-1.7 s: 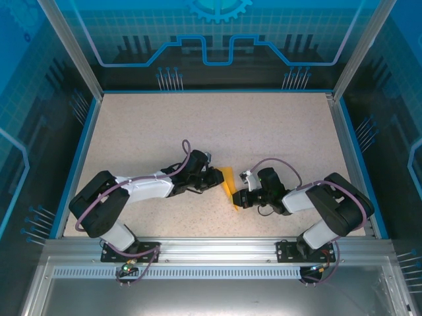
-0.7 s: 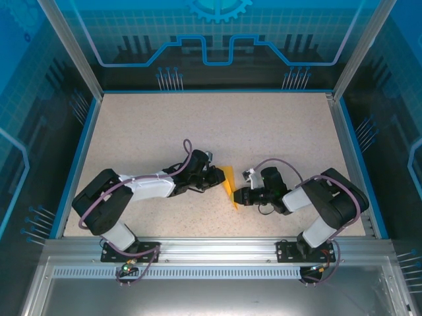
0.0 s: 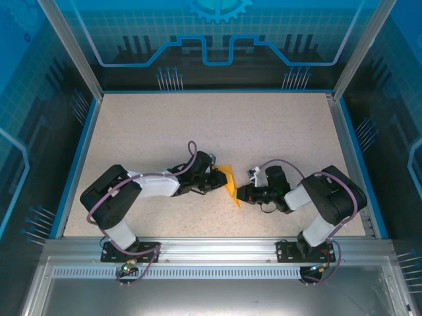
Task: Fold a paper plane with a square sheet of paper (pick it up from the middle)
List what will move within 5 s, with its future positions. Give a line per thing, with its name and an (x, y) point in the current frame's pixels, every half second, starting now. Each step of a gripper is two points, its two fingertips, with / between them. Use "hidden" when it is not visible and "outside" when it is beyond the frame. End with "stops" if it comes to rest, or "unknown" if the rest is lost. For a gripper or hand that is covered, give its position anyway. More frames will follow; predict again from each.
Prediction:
robot's left gripper: (224, 183)/(226, 182) (229, 182)/(232, 181) (230, 183)/(233, 182) (230, 184)/(233, 183) (231, 184)/(233, 183) (232, 176)/(237, 174) (232, 182)/(236, 181) stops
robot's right gripper: (234, 195)/(234, 195) (233, 195)/(234, 195) (233, 194)/(234, 195) (234, 194)/(236, 195) (235, 196)/(237, 196) (238, 195)/(239, 195) (239, 194)/(239, 195) (238, 193)/(240, 195) (238, 194)/(241, 195) (238, 194)/(240, 195) (238, 194)/(246, 193)

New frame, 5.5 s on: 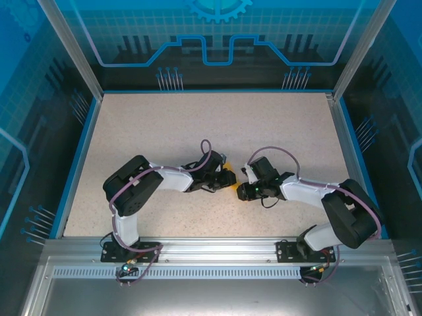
robot's right gripper: (239, 194)/(245, 193) (241, 194)/(244, 193) (242, 188)/(245, 188) (235, 197)/(236, 197) (239, 195)/(240, 195) (240, 195)/(241, 195) (241, 192)/(245, 193) (234, 189)/(242, 188) (237, 189)/(240, 188) (233, 191)/(235, 192) (233, 191)/(235, 192)

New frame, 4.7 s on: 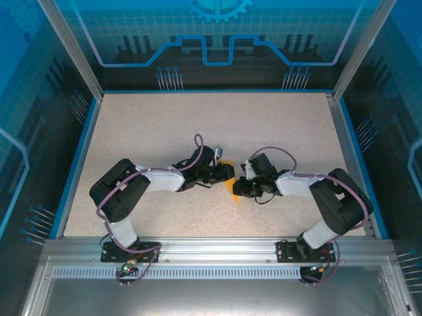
robot's left gripper: (228, 175)/(234, 173) (230, 174)/(236, 172) (224, 171)/(229, 169) (224, 170)/(229, 168) (225, 170)/(229, 168) (225, 170)/(229, 168) (225, 170)/(229, 168) (225, 170)/(229, 168) (225, 170)/(229, 168) (225, 170)/(229, 168) (221, 166)/(228, 164)
robot's right gripper: (233, 191)/(235, 192) (233, 191)/(235, 192) (233, 191)/(235, 192) (232, 185)/(234, 185) (227, 189)/(229, 189) (233, 195)/(235, 195) (238, 191)/(242, 192) (233, 181)/(238, 182) (230, 177)/(231, 177) (229, 183)/(230, 184) (230, 184)/(230, 184)

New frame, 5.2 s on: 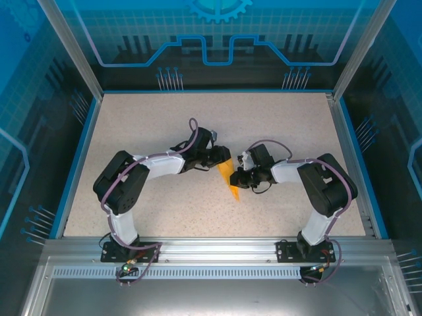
robot's left gripper: (223, 159)/(229, 157) (229, 160)/(235, 157) (222, 165)/(229, 162) (216, 160)/(223, 157) (212, 154)/(219, 152) (228, 164)/(234, 162) (223, 171)/(228, 169) stops
robot's right gripper: (230, 184)/(230, 184) (229, 184)/(230, 184) (229, 184)/(230, 184) (229, 184)/(229, 184) (229, 184)/(229, 184) (229, 183)/(229, 184) (228, 183)/(229, 183) (223, 186)/(224, 186) (226, 192)/(227, 192) (236, 200)/(237, 200) (227, 181)/(229, 181)

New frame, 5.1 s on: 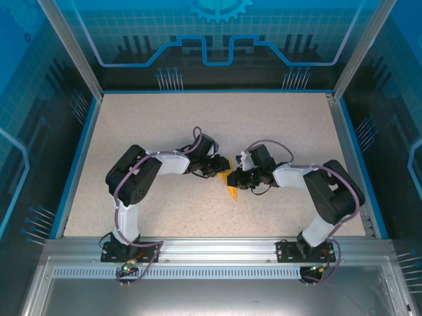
robot's left gripper: (224, 171)/(228, 169) (221, 168)/(226, 165) (212, 155)/(217, 152) (208, 151)/(215, 147) (211, 166)/(222, 163) (218, 169)/(231, 167) (216, 171)/(224, 170) (214, 176)/(216, 176) stops
robot's right gripper: (226, 183)/(228, 184) (227, 188)/(228, 189) (227, 188)/(228, 189) (228, 189)/(230, 189) (242, 177)/(246, 178) (251, 181)/(256, 183) (246, 182)/(252, 184) (234, 182)/(241, 183) (230, 184)/(236, 185) (227, 185)/(233, 185) (227, 186)/(232, 185)

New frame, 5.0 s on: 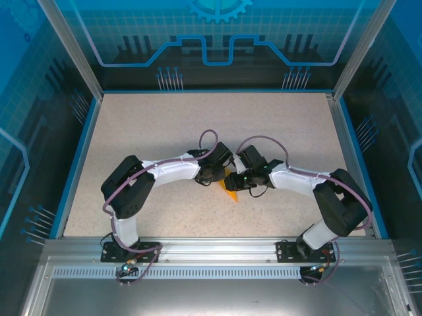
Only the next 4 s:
orange folded paper plane: (226, 182) (223, 182) (222, 181) (221, 181) (220, 179) (220, 179) (220, 173) (220, 159) (220, 158)
robot's left gripper: (214, 176)/(216, 176) (208, 180)/(210, 180) (209, 179)/(211, 178) (208, 180)/(209, 179) (207, 180)/(208, 179) (206, 179)/(209, 179) (202, 177)/(208, 175) (184, 174)/(193, 171) (179, 175)/(188, 172)
robot's right gripper: (227, 186)/(232, 185) (228, 182)/(235, 181) (226, 183)/(236, 181) (221, 186)/(230, 185) (218, 187)/(227, 185) (220, 187)/(226, 185) (225, 185)/(226, 185) (224, 163)/(224, 163) (223, 163)/(226, 163)

